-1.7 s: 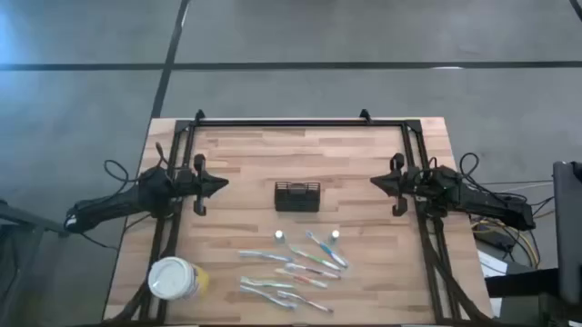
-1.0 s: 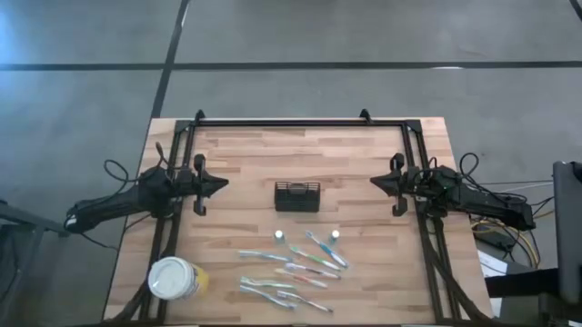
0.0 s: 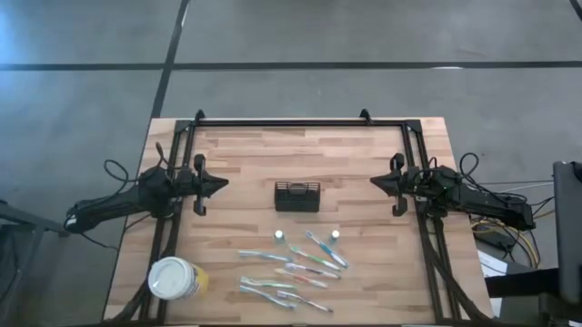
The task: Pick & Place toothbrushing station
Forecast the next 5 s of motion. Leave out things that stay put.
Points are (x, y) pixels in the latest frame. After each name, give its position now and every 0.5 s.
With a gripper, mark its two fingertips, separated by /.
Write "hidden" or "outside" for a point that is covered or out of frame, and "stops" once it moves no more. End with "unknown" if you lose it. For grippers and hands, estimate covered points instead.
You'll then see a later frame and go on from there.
robot's right gripper: (370, 180)/(370, 180) (370, 180)/(370, 180) (370, 180)/(370, 180) (370, 180)/(370, 180) (369, 181)/(369, 181) (375, 173)/(375, 173) (355, 170)/(355, 170) (346, 190)/(346, 182) (337, 216)/(337, 205) (334, 233)/(335, 222) (336, 238)/(337, 227)

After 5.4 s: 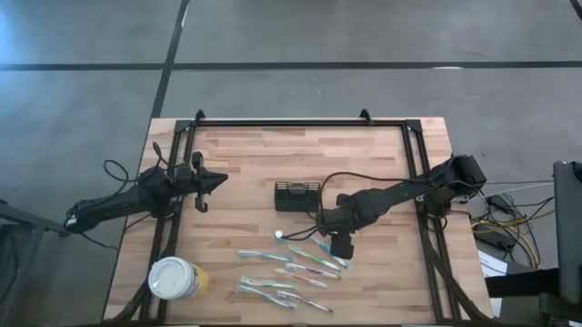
robot's right gripper: (334, 239)/(335, 228) (334, 239)/(335, 228) (333, 241)/(334, 232) (333, 239)/(333, 234) (332, 225)/(332, 220) (321, 187)/(321, 182) (302, 177)/(299, 173) (300, 192)/(296, 189) (298, 197)/(294, 194) (298, 198)/(294, 195) (296, 202)/(292, 199)

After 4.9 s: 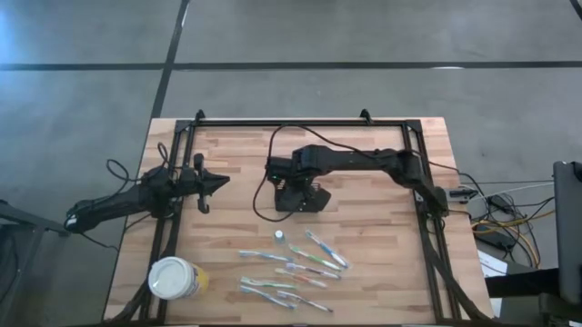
robot's left gripper: (230, 180)/(230, 181) (230, 180)/(230, 181) (230, 180)/(230, 181) (230, 180)/(230, 181) (230, 180)/(230, 181) (230, 180)/(230, 181) (230, 179)/(230, 180) (228, 172)/(228, 174) (228, 172)/(228, 173) (224, 158)/(224, 159) (234, 153)/(235, 154)
robot's right gripper: (296, 201)/(292, 198) (297, 202)/(293, 199) (295, 202)/(290, 199) (296, 202)/(289, 198) (298, 198)/(290, 192) (306, 171)/(303, 165) (352, 175)/(351, 173) (363, 185)/(363, 183) (377, 181)/(377, 181) (371, 180)/(371, 180) (376, 176)/(376, 176)

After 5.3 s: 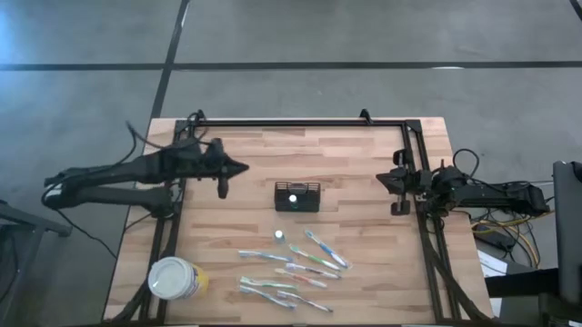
teal toothpaste tube with white cap: (279, 237) (279, 237) (279, 237) (279, 237) (279, 237) (279, 237) (280, 235) (268, 222) (249, 203) (236, 188) (240, 181)
robot's left gripper: (249, 167)/(250, 168) (268, 194)/(268, 198) (285, 218)/(281, 232) (284, 229)/(279, 243) (285, 230)/(280, 242) (285, 231)/(281, 242) (285, 233)/(283, 239) (274, 217)/(272, 224) (237, 189)/(236, 196) (228, 187)/(228, 193) (232, 177)/(233, 184)

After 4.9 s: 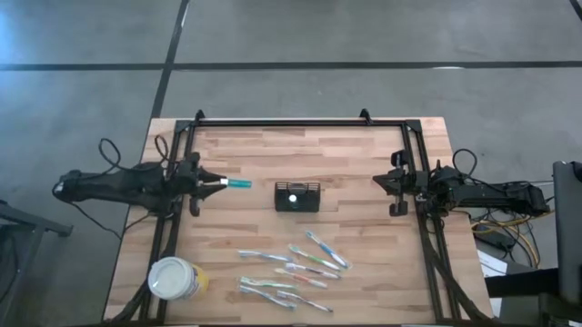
teal toothpaste tube with white cap: (236, 183) (263, 182) (293, 189) (301, 189) (301, 190) (302, 191) (302, 192) (302, 193) (302, 197) hidden hidden
robot's left gripper: (230, 180)/(230, 186) (261, 177)/(261, 184) (298, 183)/(297, 190) (303, 185)/(302, 191) (303, 186)/(302, 193) (302, 186)/(301, 192) (302, 183)/(301, 189) (302, 186)/(301, 192) (304, 190)/(303, 196) (306, 194)/(305, 199) (306, 195)/(305, 201)

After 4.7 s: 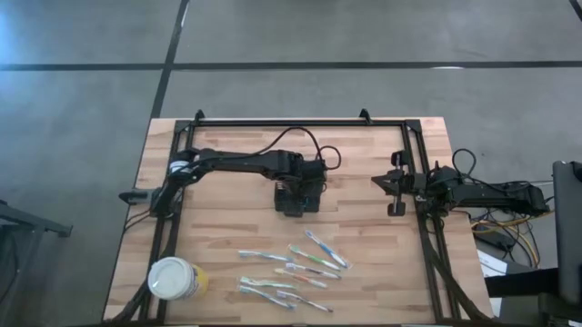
robot's left gripper: (306, 195)/(305, 200) (307, 193)/(305, 203) (307, 193)/(304, 203) (306, 196)/(304, 202) (308, 191)/(305, 202) (300, 185)/(297, 199) (278, 172)/(278, 173) (271, 172)/(272, 173) (276, 177)/(276, 177) (278, 180)/(279, 180) (279, 186)/(279, 186)
robot's right gripper: (372, 178)/(372, 178) (372, 178)/(372, 178) (372, 178)/(372, 178) (372, 178)/(372, 178) (372, 178)/(372, 178) (372, 178)/(372, 178) (369, 180)/(369, 180) (342, 192)/(342, 192) (311, 225)/(311, 225) (311, 225)/(311, 225) (312, 211)/(312, 211)

